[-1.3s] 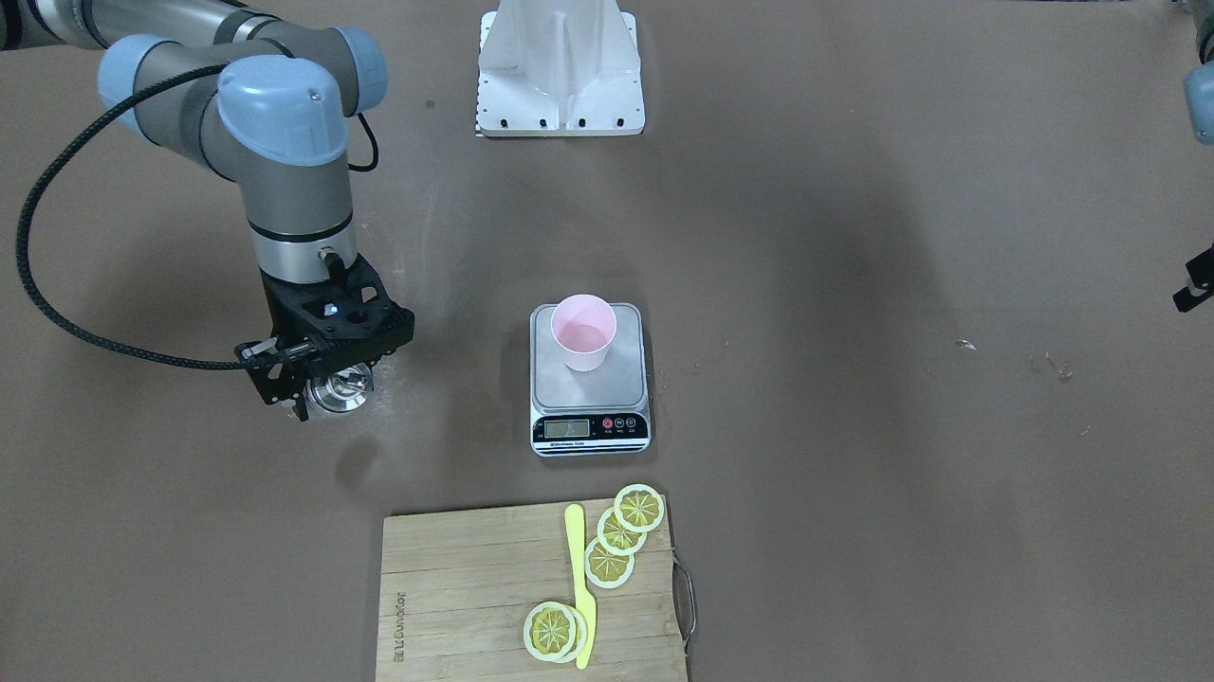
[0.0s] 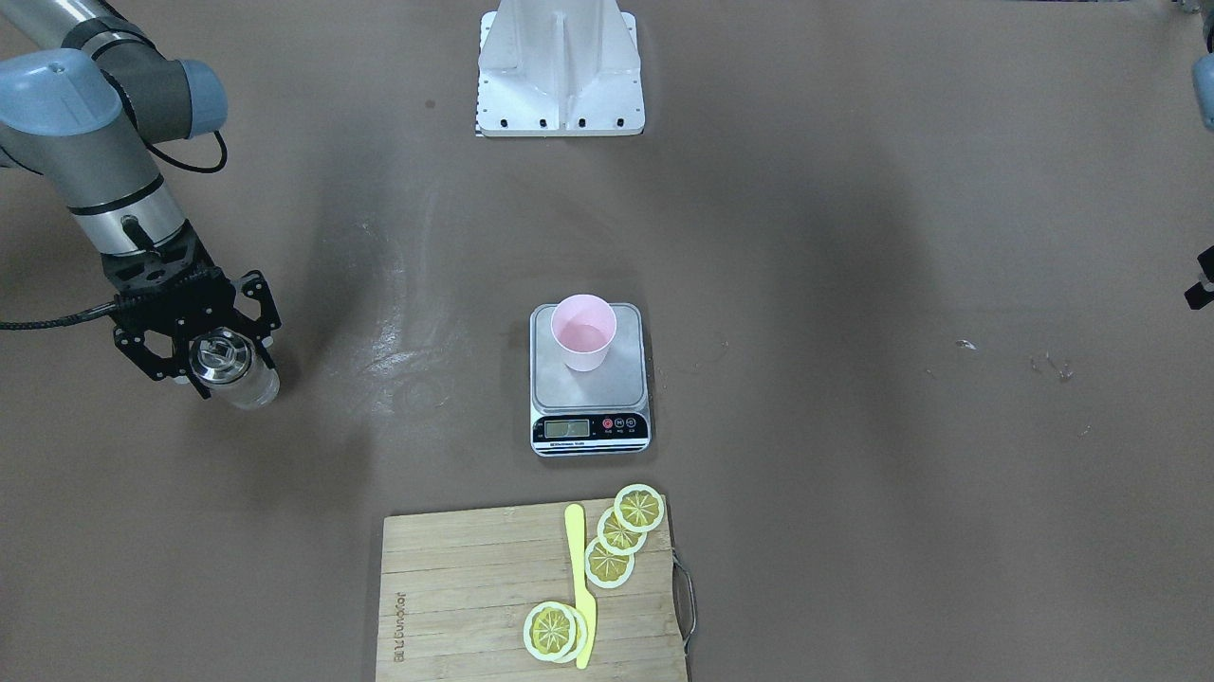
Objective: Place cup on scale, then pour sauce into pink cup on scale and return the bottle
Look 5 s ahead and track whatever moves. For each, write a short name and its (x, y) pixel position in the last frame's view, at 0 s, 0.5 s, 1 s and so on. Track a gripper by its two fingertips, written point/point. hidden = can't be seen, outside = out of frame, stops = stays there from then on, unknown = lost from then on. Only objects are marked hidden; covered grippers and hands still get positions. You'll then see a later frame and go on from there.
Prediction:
clear glass sauce bottle with metal cap: (239, 371) (237, 381) (235, 391) (233, 400) (230, 403) (227, 406) (222, 405) (216, 403) stops
robot's right gripper: (269, 366)/(213, 392) (260, 386)/(205, 412) (260, 394)/(206, 420) (261, 394)/(207, 421) (260, 394)/(204, 421) (266, 384)/(187, 422) (253, 384)/(174, 422) (217, 378)/(137, 415) (209, 372)/(129, 408) (210, 363)/(130, 400) (200, 339)/(121, 374)

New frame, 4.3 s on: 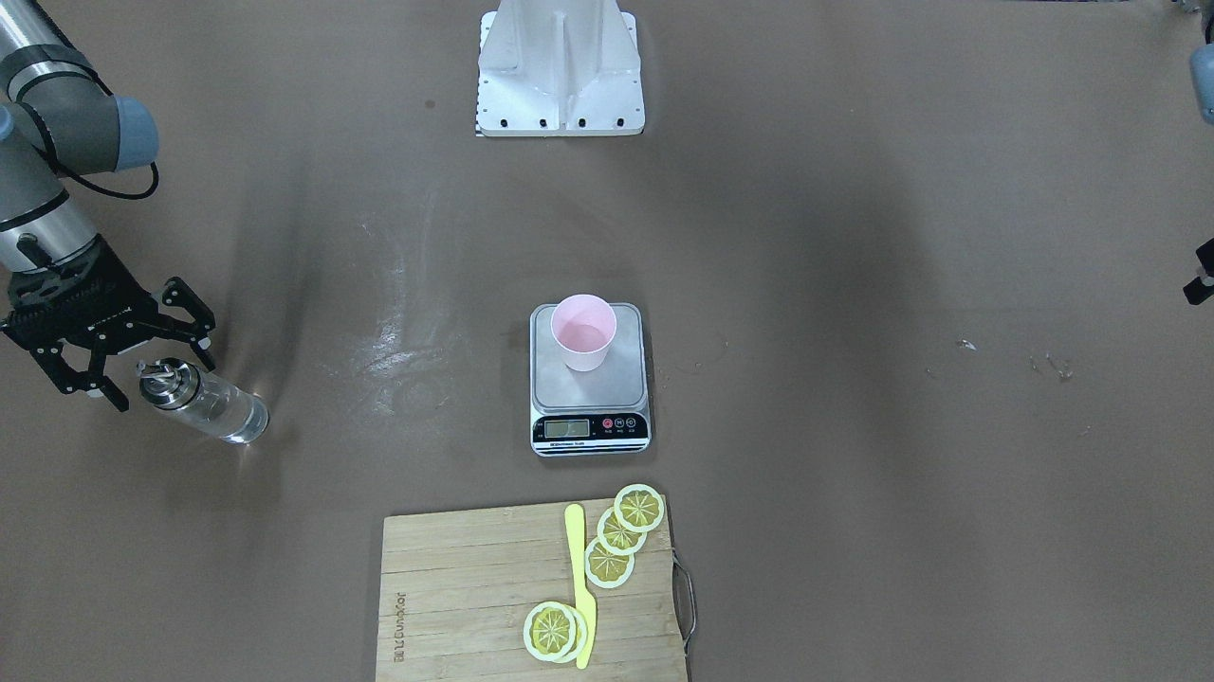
robot's left gripper: outside/(1190, 301) outside/(1190, 301) outside/(1191, 301) outside/(1191, 301) outside/(1207, 297) outside outside outside outside outside outside
robot's right gripper: (211, 368)/(130, 405) (203, 349)/(124, 384) (195, 322)/(117, 355) (154, 296)/(79, 328) (29, 337)/outside outside outside outside outside outside outside

